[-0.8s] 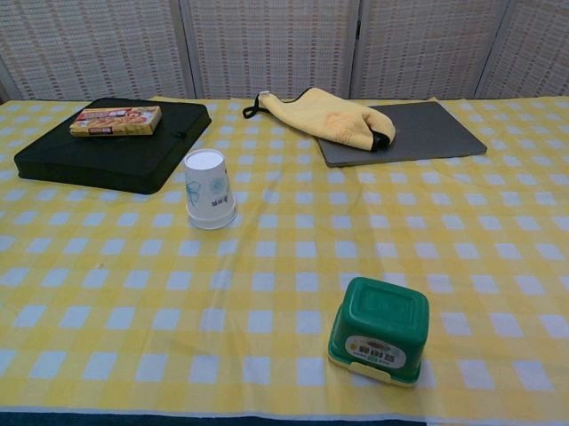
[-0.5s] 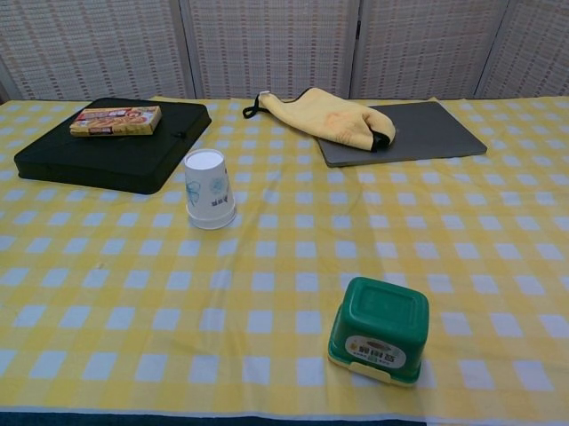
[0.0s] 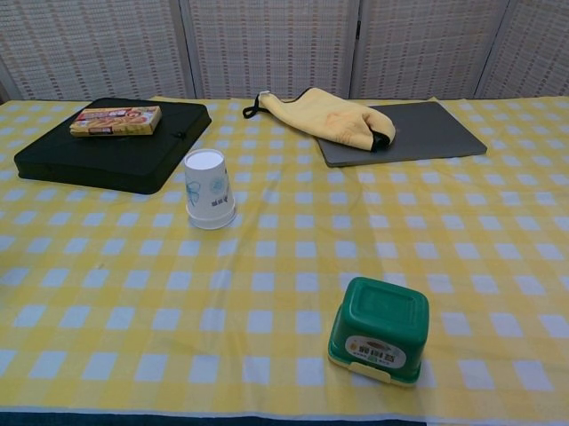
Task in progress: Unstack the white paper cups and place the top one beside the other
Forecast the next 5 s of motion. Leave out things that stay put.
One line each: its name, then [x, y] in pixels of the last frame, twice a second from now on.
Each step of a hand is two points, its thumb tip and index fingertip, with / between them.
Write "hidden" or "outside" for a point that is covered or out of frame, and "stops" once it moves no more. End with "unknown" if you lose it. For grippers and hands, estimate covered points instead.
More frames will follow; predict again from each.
white paper cup with blue print: [209, 185] [209, 185] [209, 185] [209, 185] [209, 185] [209, 185] [208, 186] [206, 186] [205, 173] [166, 118] [122, 149]
five-fingered robot hand: outside [48, 177]/[106, 113] [105, 168]/[156, 114] [170, 168]/[213, 125] [194, 175]/[231, 139] [195, 177]/[227, 146] [187, 177]/[215, 149] [186, 178]/[210, 150] [185, 163]/[208, 135] [138, 105]/[165, 74] [92, 138]/[117, 108]

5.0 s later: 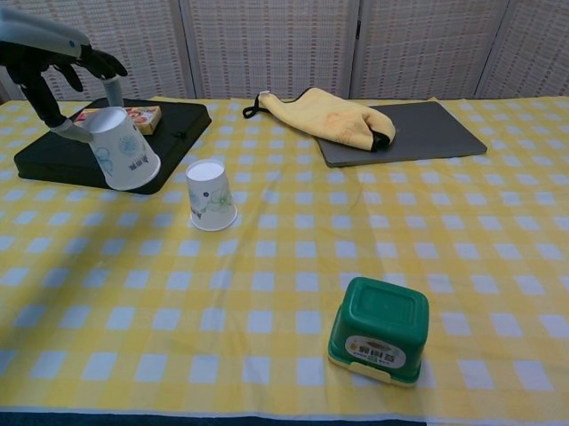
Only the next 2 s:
white paper cup with blue print: [122, 149] [124, 180] [127, 190] stops
five-fingered robot hand: [92, 138]/[117, 108] [97, 172]/[119, 144] [101, 180]/[134, 142] [60, 151]/[102, 88] outside

